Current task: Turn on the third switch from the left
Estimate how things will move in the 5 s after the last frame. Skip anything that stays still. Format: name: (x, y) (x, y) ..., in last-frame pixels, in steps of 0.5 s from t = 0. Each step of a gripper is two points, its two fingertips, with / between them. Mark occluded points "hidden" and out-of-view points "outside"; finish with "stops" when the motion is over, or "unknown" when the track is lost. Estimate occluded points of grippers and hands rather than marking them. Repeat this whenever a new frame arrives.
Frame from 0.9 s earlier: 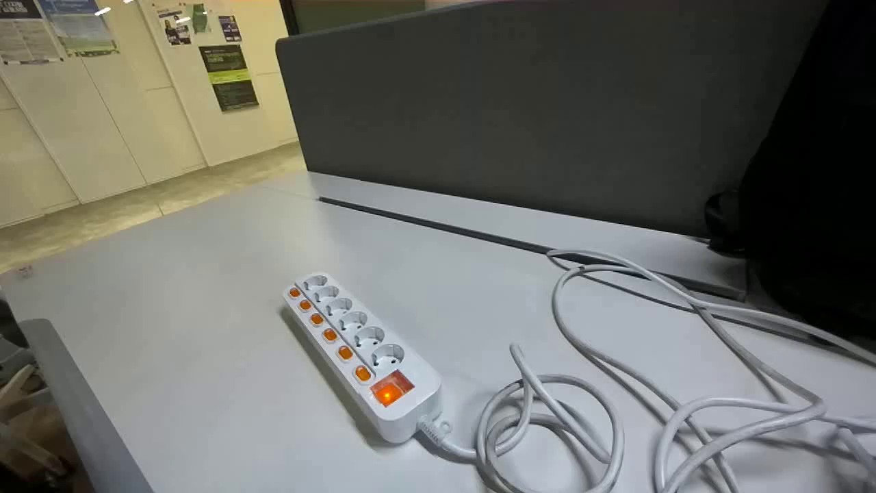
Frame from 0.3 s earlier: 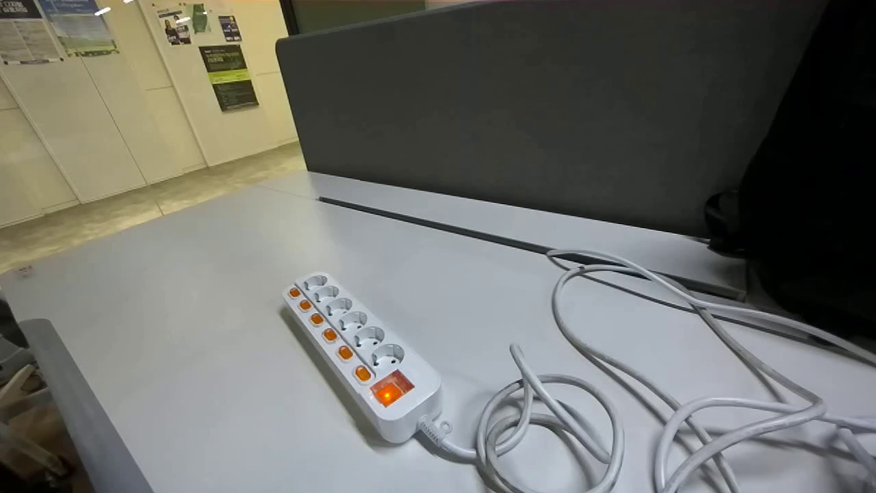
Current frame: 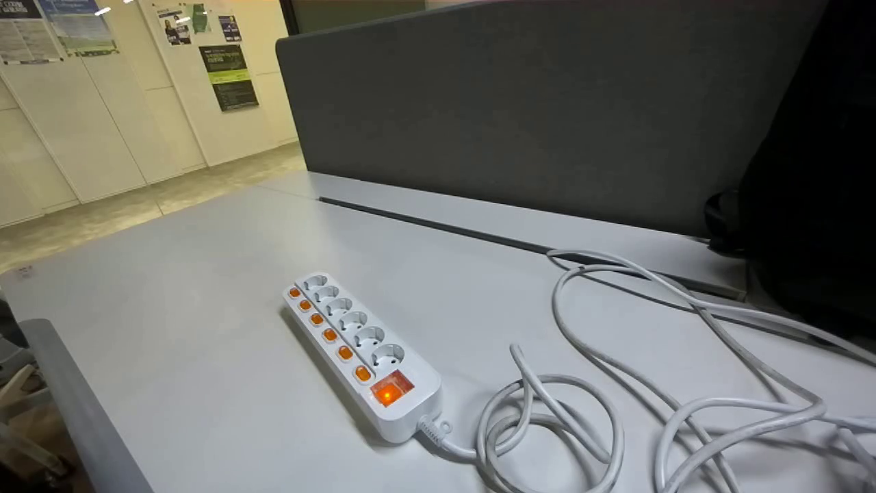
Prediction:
black robot gripper: outside outside (166, 119)/(159, 120) (235, 184)/(227, 180) (251, 194)/(243, 189) (280, 234)/(272, 228) (307, 278)/(302, 271) (306, 294)/(302, 287) (309, 306)/(305, 298) (309, 313)/(306, 305) (309, 318)/(306, 309)

